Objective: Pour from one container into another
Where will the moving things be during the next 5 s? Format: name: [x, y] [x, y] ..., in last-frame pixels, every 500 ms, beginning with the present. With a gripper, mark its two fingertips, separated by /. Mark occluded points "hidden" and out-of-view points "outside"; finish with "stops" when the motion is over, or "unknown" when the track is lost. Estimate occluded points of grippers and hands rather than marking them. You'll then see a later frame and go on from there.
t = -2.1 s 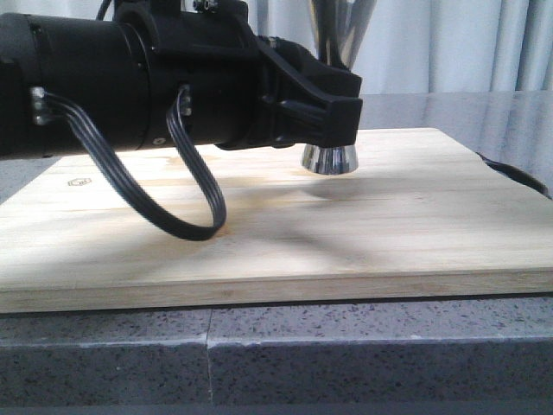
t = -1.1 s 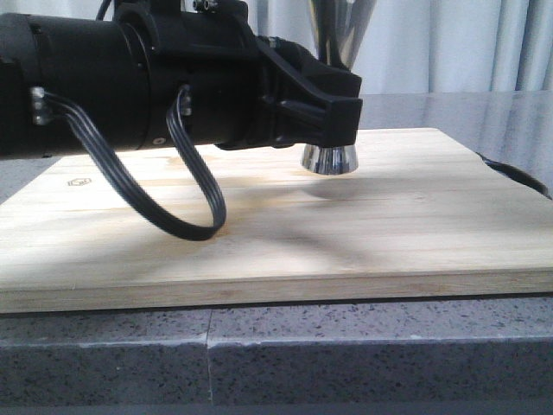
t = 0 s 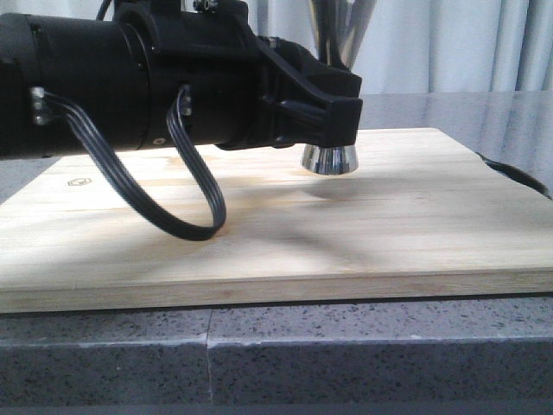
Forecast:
robot's right gripper: outside outside outside outside outside outside outside outside outside outside [436, 3]/outside

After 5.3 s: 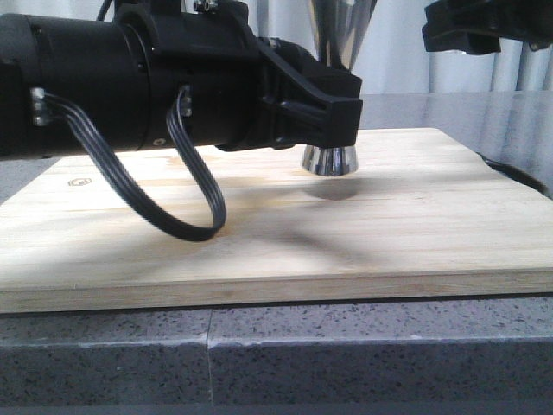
small clear glass beaker: [467, 16] [428, 73] [401, 89] [394, 104] [391, 114] [391, 117] stops
robot's right gripper: [434, 54]/[469, 40] [385, 117]/[417, 105] [367, 127]/[399, 116] [362, 141]/[392, 128] [360, 153]/[389, 140] [360, 153]/[389, 140] [359, 153]/[389, 140] [359, 153]/[390, 139] [355, 154]/[393, 137] [355, 129]/[396, 112] [361, 61]/[405, 45]

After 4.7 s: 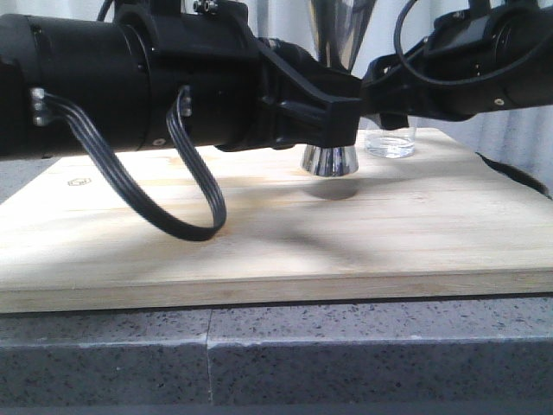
steel double-cone jigger: [337, 79] [337, 80] [338, 86] [339, 93] [293, 78] [237, 57] [191, 46] [160, 51] [169, 77] [185, 91] [184, 99]
robot's left gripper: [342, 91]/[357, 94] [342, 91]/[357, 94] [344, 100]/[359, 103] [345, 106]/[360, 109] [322, 107]/[335, 110] [255, 68]/[268, 71] [185, 47]/[197, 49] [171, 55]/[182, 58] [175, 80]/[186, 82] [193, 100]/[204, 102] [191, 112]/[202, 114]
robot's right gripper: [356, 118]/[397, 100] outside outside outside outside stops

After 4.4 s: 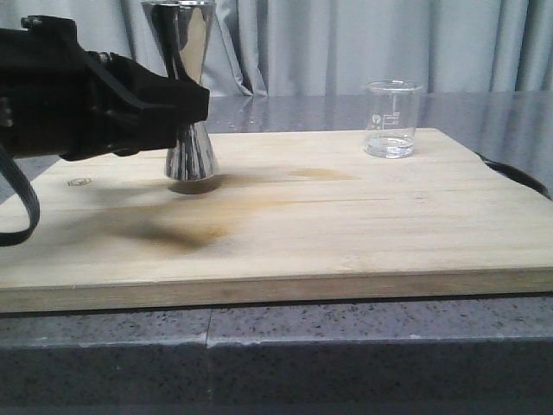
steel double-cone jigger: [185, 90] [185, 98] [184, 106] [184, 107] stops
robot's left gripper: [193, 100]/[204, 102] [192, 110]/[203, 112] [191, 115]/[202, 117] [192, 118]/[203, 120] [190, 121]/[206, 126] [190, 122]/[206, 126] [187, 121]/[211, 128] [175, 117]/[214, 126] [142, 105]/[182, 113] outside outside

